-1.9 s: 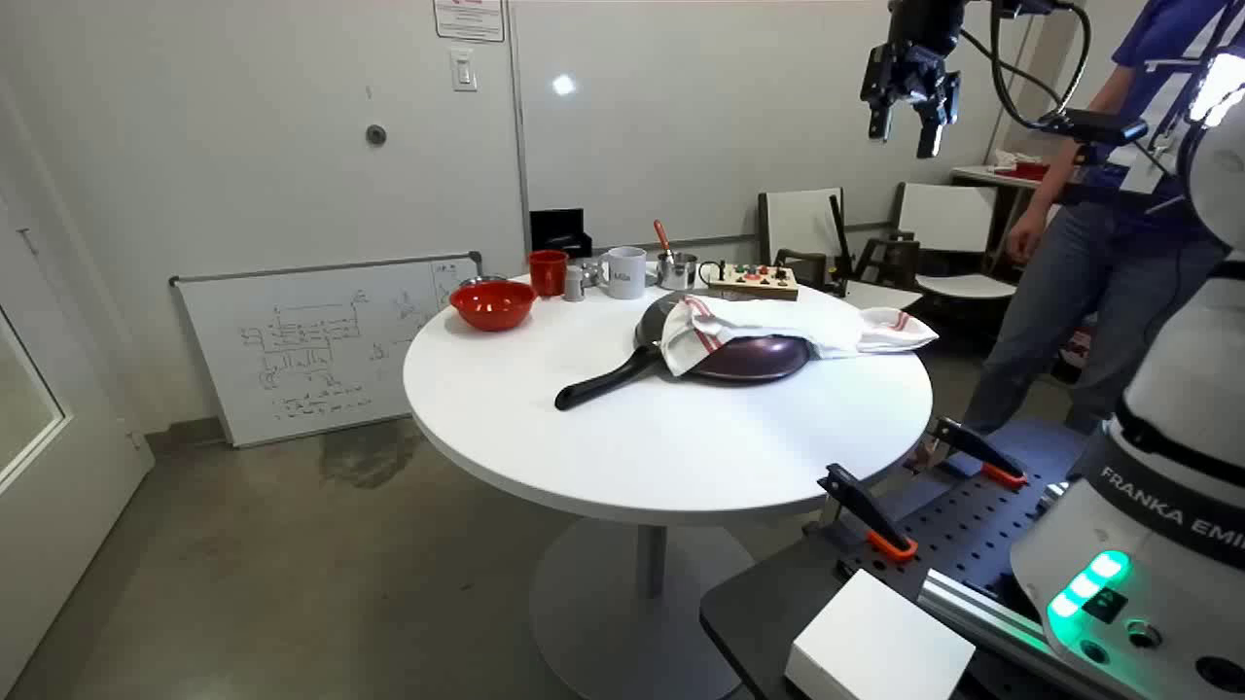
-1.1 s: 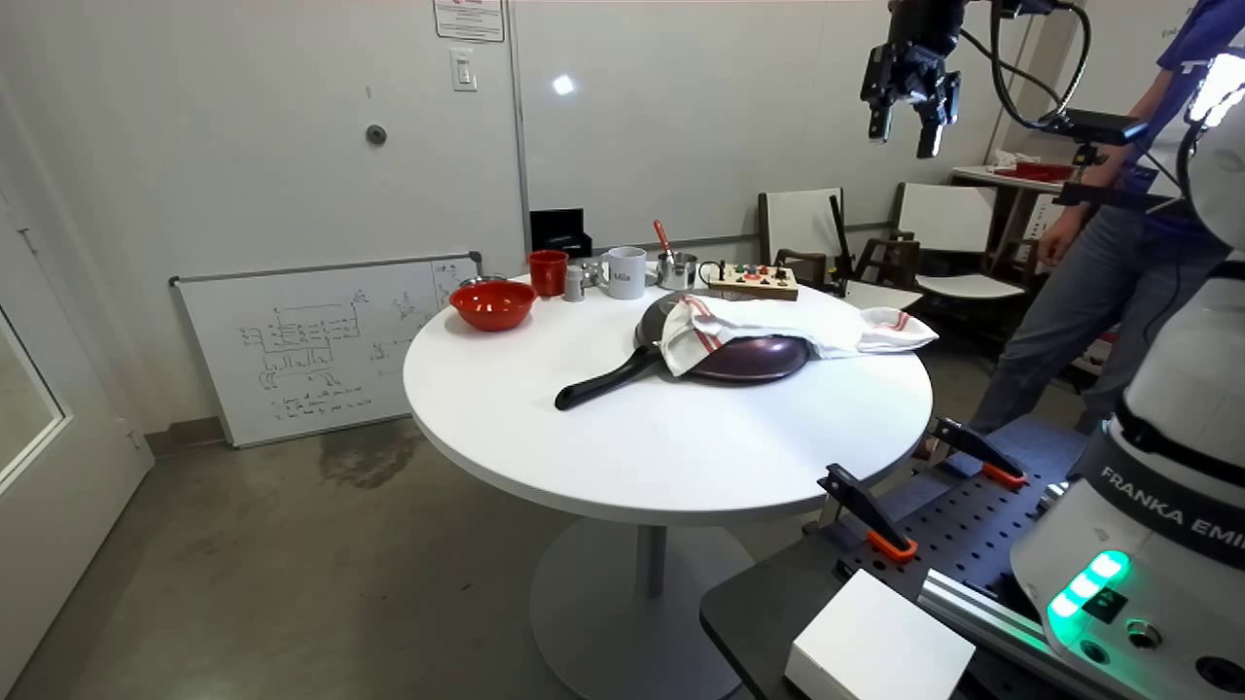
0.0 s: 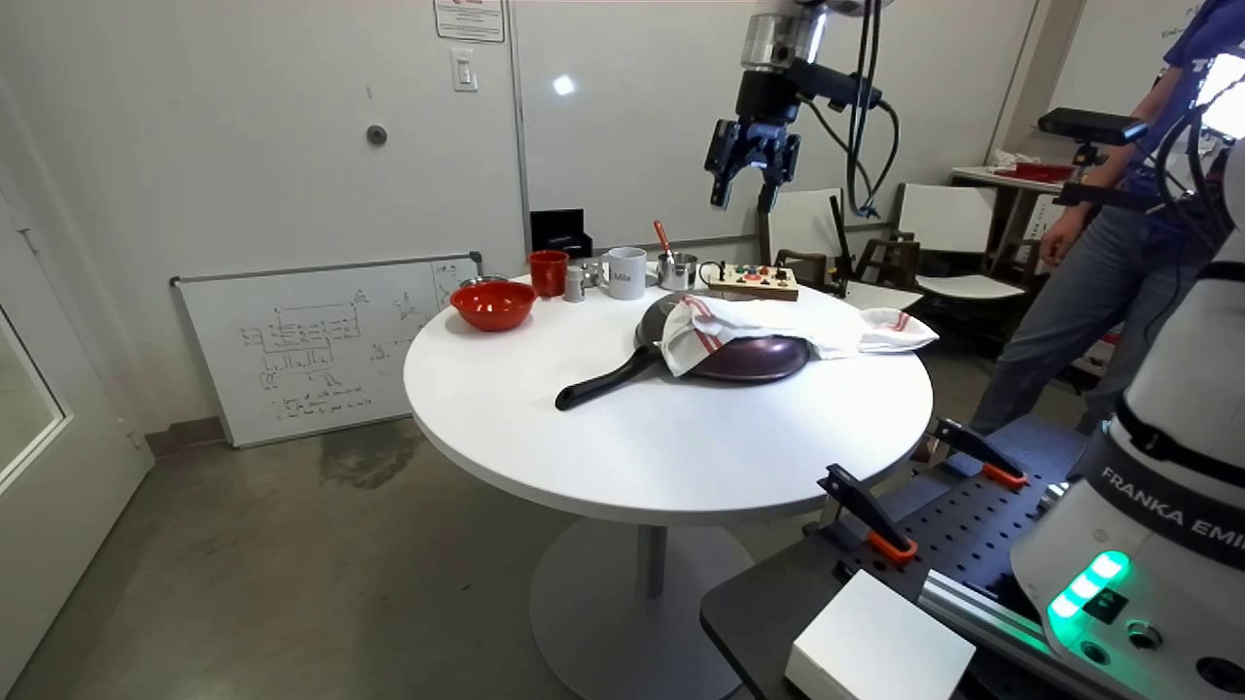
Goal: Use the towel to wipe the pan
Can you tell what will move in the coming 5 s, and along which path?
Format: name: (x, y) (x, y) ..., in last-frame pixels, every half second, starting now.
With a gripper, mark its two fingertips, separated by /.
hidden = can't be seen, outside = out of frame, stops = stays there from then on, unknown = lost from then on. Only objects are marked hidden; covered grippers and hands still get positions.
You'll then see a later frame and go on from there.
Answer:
gripper: (762, 212)/(720, 211) (758, 268)/(714, 274) (768, 292)/(722, 290) (719, 285)/(673, 279) (712, 301)/(668, 301) (718, 307)/(678, 316) (725, 304)/(687, 319) (729, 317)/(695, 330) (711, 326)/(699, 330) (718, 322)/(714, 323) (719, 321)/(715, 320)

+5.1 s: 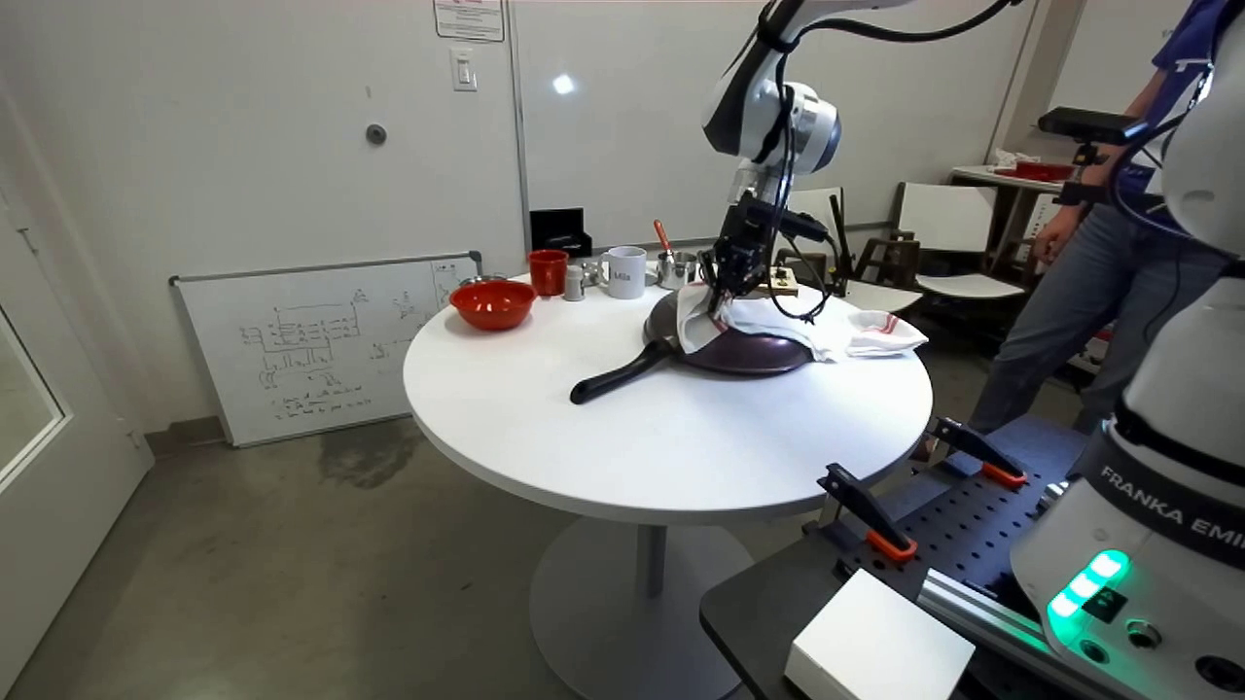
white towel with red stripes: (798, 325) (797, 321) (796, 325) (801, 325) (805, 325) (807, 324) (806, 315) (809, 314) (819, 319) (831, 319) (839, 321)
gripper: (719, 319)/(716, 318) (720, 309)/(717, 307) (718, 315)/(715, 314) (727, 325)/(723, 324) (737, 320)/(734, 319) (737, 321)/(734, 319) (729, 289)/(726, 288) (738, 293)/(735, 292) (753, 310)/(749, 310) (778, 306)/(775, 306) (794, 303)/(791, 303)

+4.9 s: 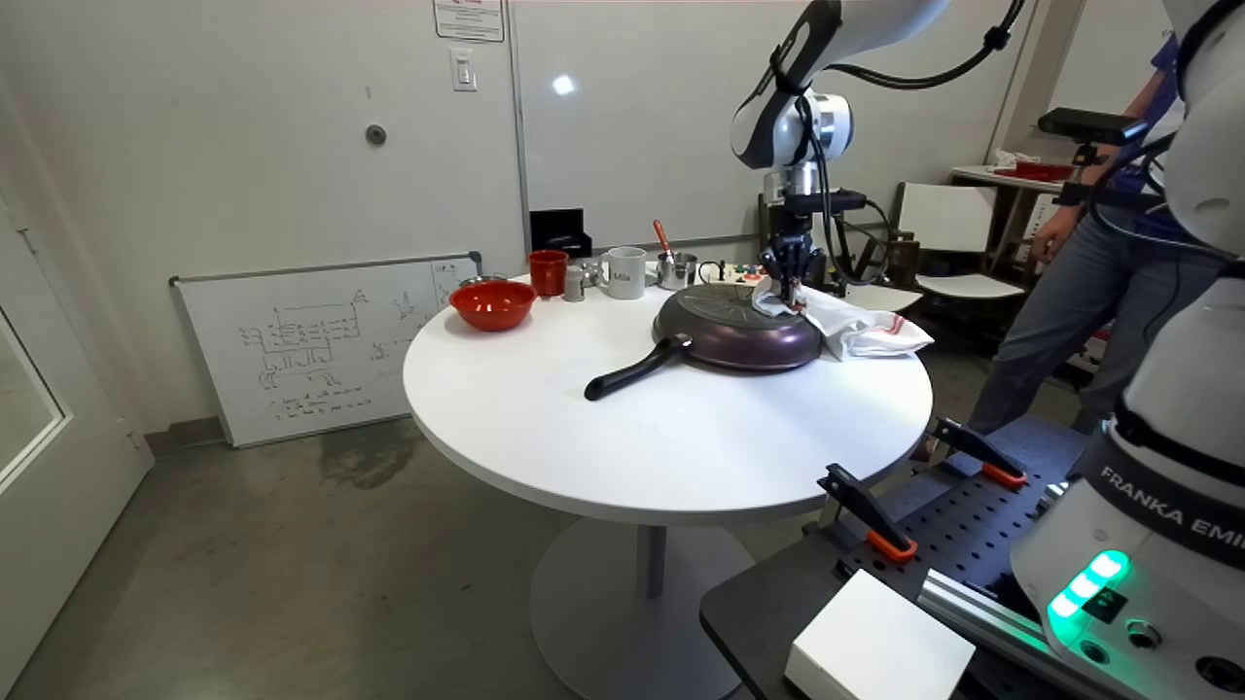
white towel with red stripes: (840, 321) (831, 319) (805, 317) (799, 315) (792, 312) (794, 312) (800, 312) (808, 313) (823, 315) (845, 317) (856, 315)
dark purple frying pan: (728, 336) (728, 336) (728, 336) (732, 335) (736, 333) (737, 332) (737, 332) (738, 332) (743, 331) (765, 331) (766, 331)
gripper: (795, 303)/(792, 303) (773, 305)/(769, 305) (721, 306)/(718, 305) (694, 306)/(691, 306) (701, 305)/(697, 304) (710, 303)/(706, 302) (718, 305)/(715, 303) (733, 302)/(730, 301) (755, 302)/(752, 302) (781, 301)/(778, 301) (805, 304)/(802, 303)

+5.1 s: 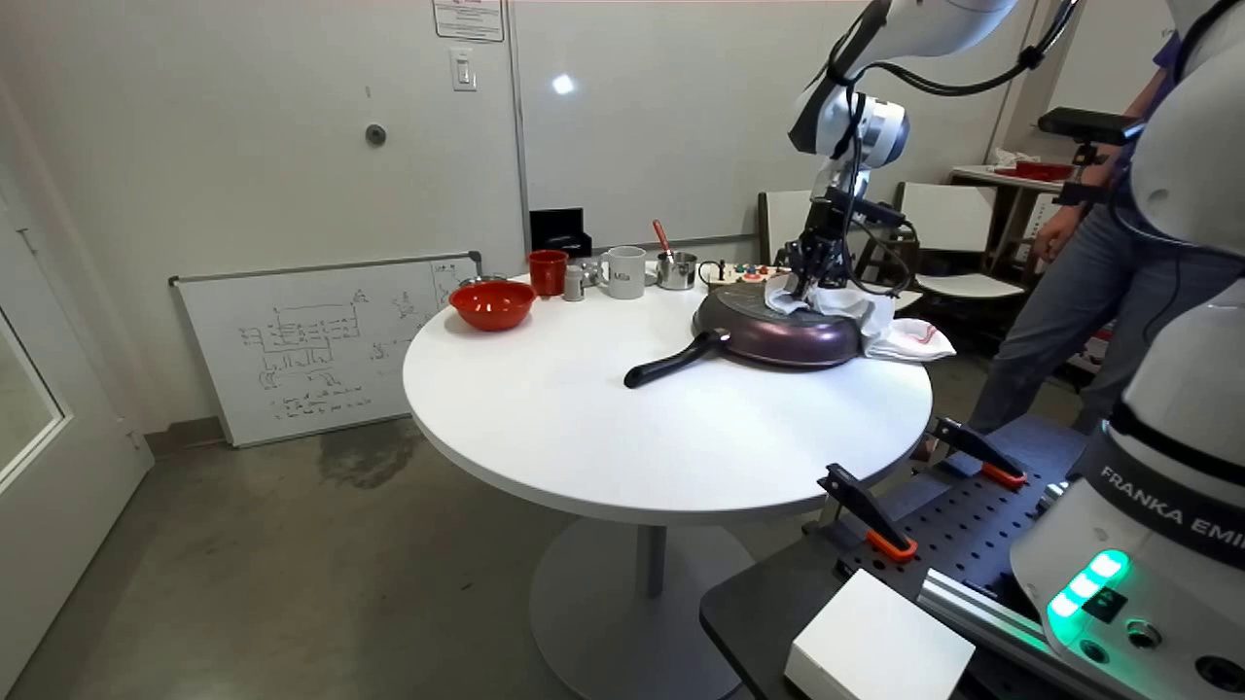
white towel with red stripes: (858, 315) (871, 317) (871, 317) (861, 316) (837, 313) (825, 309) (839, 311) (861, 316) (868, 319) (847, 315) (813, 306)
dark purple frying pan: (766, 331) (766, 331) (766, 331) (766, 331) (764, 330) (763, 329) (763, 329) (763, 329) (757, 329) (748, 329) (741, 329)
gripper: (807, 304)/(804, 303) (827, 302)/(824, 302) (836, 300)/(832, 301) (809, 299)/(805, 299) (748, 294)/(745, 294) (733, 291)/(729, 291) (761, 289)/(758, 289) (807, 290)/(804, 291) (826, 292)/(822, 293) (768, 288)/(764, 289) (712, 284)/(709, 285)

